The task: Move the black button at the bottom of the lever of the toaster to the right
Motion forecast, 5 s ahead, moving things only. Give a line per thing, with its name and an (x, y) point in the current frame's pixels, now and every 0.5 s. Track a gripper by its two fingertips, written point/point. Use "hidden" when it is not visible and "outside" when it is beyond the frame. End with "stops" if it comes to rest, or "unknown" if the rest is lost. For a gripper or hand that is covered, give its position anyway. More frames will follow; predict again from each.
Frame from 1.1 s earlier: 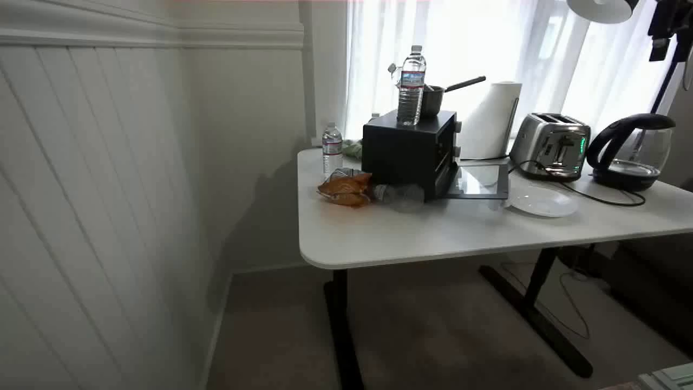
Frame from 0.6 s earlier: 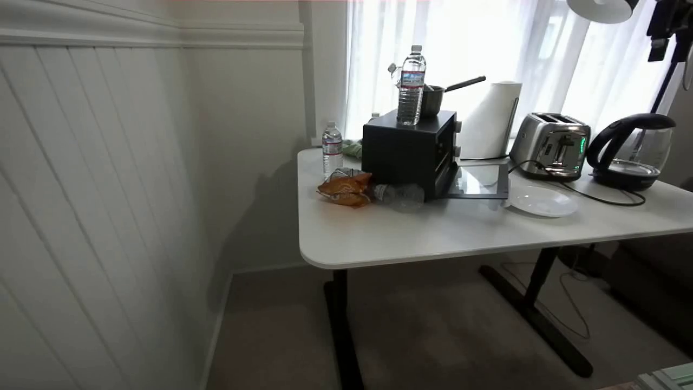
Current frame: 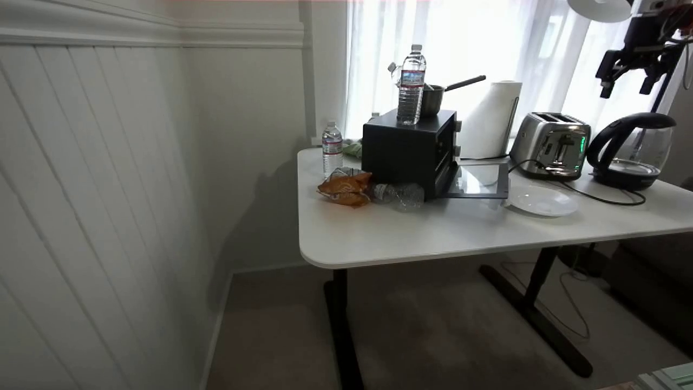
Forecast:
gripper: (644, 95)/(607, 98) (626, 134)/(587, 136) (608, 156)/(572, 157) (605, 160)/(569, 160) (605, 163)/(570, 163) (592, 168)/(558, 167) (587, 168)/(554, 168) (588, 166)/(555, 167) (589, 167)/(555, 167) (596, 168)/(562, 168) (598, 168)/(563, 169)

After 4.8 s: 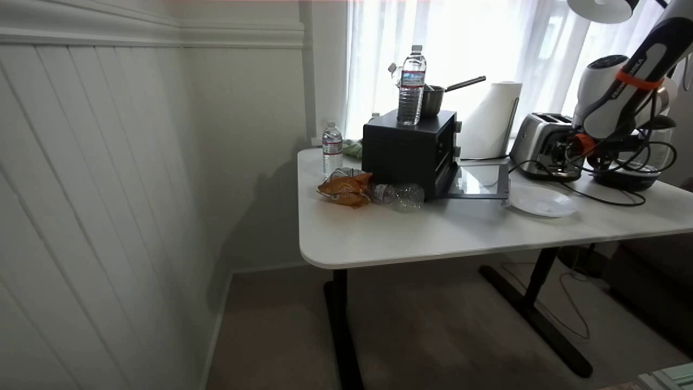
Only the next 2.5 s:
gripper: (598, 168)/(563, 169) (596, 168)/(561, 169) (588, 163)/(553, 164) (603, 141)/(564, 143) (620, 103)/(576, 102) (646, 85)/(599, 84)

